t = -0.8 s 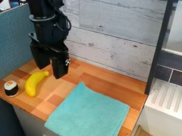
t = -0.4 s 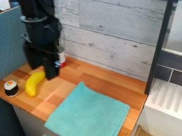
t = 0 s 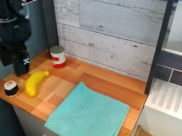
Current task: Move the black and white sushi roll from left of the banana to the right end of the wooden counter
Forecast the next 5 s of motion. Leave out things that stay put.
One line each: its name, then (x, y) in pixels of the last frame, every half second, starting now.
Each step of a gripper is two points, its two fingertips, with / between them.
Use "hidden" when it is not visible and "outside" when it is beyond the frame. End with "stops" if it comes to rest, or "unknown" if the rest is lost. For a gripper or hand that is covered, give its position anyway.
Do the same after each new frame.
black and white sushi roll: (11, 89) (11, 89) (11, 89) (11, 89) (11, 89) (14, 86) (54, 76) (102, 68) (126, 77) (126, 82) (127, 86)
black robot gripper: (8, 64)/(21, 75) (3, 67)/(11, 77) (0, 72)/(8, 83) (0, 77)/(11, 87) (1, 85)/(12, 93) (6, 87)/(14, 93) (48, 77)/(55, 83) (96, 69)/(103, 75) (119, 78)/(126, 84) (119, 83)/(126, 89) (119, 81)/(128, 89)

